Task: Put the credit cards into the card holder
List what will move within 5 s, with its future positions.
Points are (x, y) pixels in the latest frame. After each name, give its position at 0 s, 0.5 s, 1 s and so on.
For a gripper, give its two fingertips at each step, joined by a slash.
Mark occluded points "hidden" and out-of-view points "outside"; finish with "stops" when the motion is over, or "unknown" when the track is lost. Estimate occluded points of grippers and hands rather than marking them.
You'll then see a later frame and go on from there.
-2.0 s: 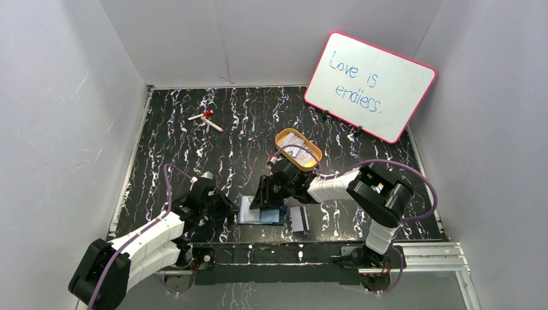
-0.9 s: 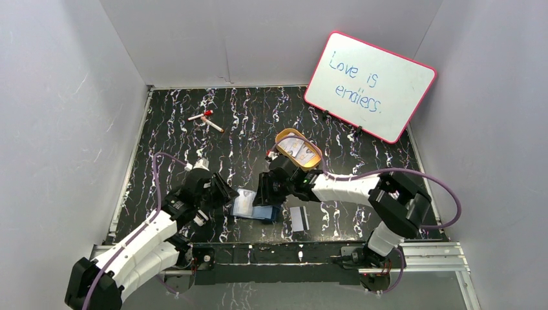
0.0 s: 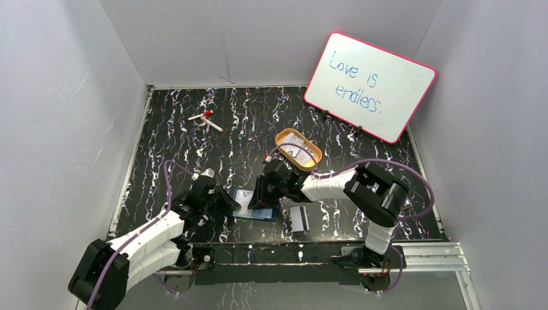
robot's left gripper: (238, 206)/(240, 205) (239, 206)/(240, 206) (229, 204)/(239, 196) (226, 205)/(238, 197) (226, 205)/(237, 197) (226, 205)/(237, 197) (232, 206)/(241, 200) (239, 206)/(242, 204) (238, 208)/(240, 206) (229, 208)/(234, 204) (222, 206)/(232, 198)
robot's right gripper: (249, 207)/(253, 207) (250, 207)/(250, 207) (248, 203)/(254, 203) (262, 196)/(280, 193) (271, 205)/(286, 200) (279, 201)/(280, 200) (282, 192)/(282, 192) (260, 195)/(260, 195) (242, 201)/(242, 201) (239, 204)/(239, 204) (240, 214)/(241, 213)

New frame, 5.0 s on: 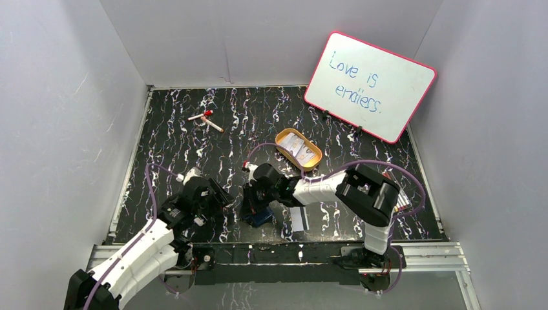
blue card holder: (259, 214) (262, 212) (260, 207) (260, 207) (260, 209) (256, 207) (257, 207) (256, 206) (257, 206) (256, 205) (256, 182)
robot's left gripper: (222, 206)/(232, 197) (219, 205)/(232, 195) (220, 195)/(233, 186) (234, 200)/(247, 192) (238, 207)/(251, 200) (242, 196)/(250, 191) (247, 205)/(249, 204) (244, 207)/(246, 206) (245, 207)/(246, 206) (245, 206)/(246, 205) (233, 194)/(246, 185)
robot's right gripper: (240, 214)/(241, 213) (235, 214)/(245, 209) (253, 191)/(261, 187) (266, 205)/(277, 201) (262, 210)/(275, 204) (259, 209)/(272, 203) (258, 208)/(271, 203) (258, 214)/(271, 212) (256, 211)/(266, 211) (257, 211)/(259, 211) (260, 196)/(260, 196)

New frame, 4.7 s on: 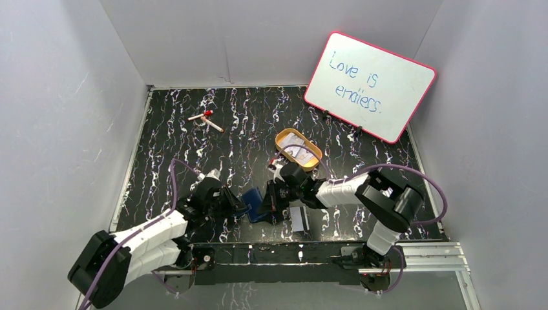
blue card holder: (255, 205) (256, 163) (265, 134) (272, 112) (264, 114) (260, 114) (261, 113) (261, 112) (258, 111) (244, 114) (247, 141)
robot's left gripper: (242, 207)/(245, 206) (229, 170)/(244, 159) (229, 137)/(244, 121) (251, 133)/(265, 117) (232, 123)/(244, 106) (248, 126)/(261, 109) (257, 119)/(261, 114) (256, 121)/(265, 110) (260, 116)/(262, 113) (242, 115)/(244, 113) (250, 146)/(251, 147)
robot's right gripper: (259, 211)/(259, 211) (265, 170)/(265, 170) (283, 123)/(283, 123) (282, 118)/(282, 118) (275, 122)/(275, 122) (270, 120)/(270, 120) (270, 119)/(270, 119) (269, 119)/(269, 119) (268, 120)/(269, 119) (251, 144)/(267, 117) (280, 150)/(286, 132)

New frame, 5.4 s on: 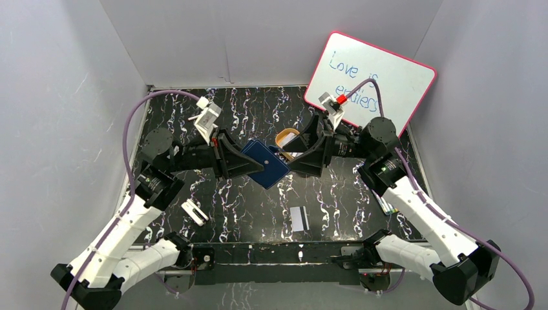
blue card holder: (265, 164) (266, 169) (268, 166) (265, 164) (263, 152) (262, 142) (261, 141) (258, 143) (252, 152) stops
robot's left gripper: (264, 163)/(264, 166) (265, 169)/(265, 171) (268, 166)/(268, 169) (267, 164)/(267, 166) (258, 158)/(262, 167) (256, 148)/(260, 151) (263, 144)/(263, 144) (253, 145)/(254, 145) (251, 157)/(252, 156) stops
robot's right gripper: (284, 165)/(282, 149) (289, 170)/(282, 153) (280, 169)/(276, 161) (276, 167)/(275, 167) (273, 158)/(273, 158) (273, 149)/(273, 149) (273, 147)/(273, 147) (280, 152)/(286, 145) (282, 141)/(290, 137) (272, 143)/(280, 140) (277, 143)/(282, 141)

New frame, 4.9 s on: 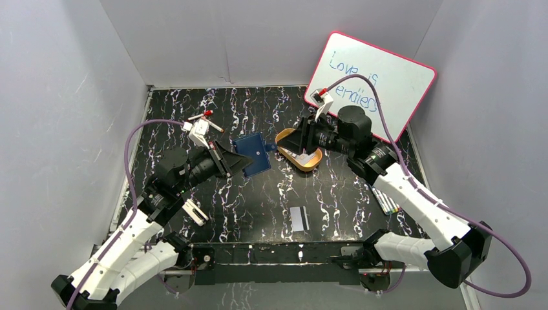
robot's left gripper: (251, 158)/(252, 158) (252, 160)/(253, 159) (252, 161)/(253, 161) (252, 161)/(253, 161) (254, 157)/(255, 157) (255, 149)/(256, 149) stops
robot's right gripper: (277, 142)/(283, 139) (276, 145)/(279, 143) (276, 146)/(277, 145) (276, 147)/(276, 147) (275, 147)/(275, 147) (275, 142)/(275, 142) (271, 143)/(271, 143) (268, 143)/(268, 143) (266, 141)/(266, 141) stops

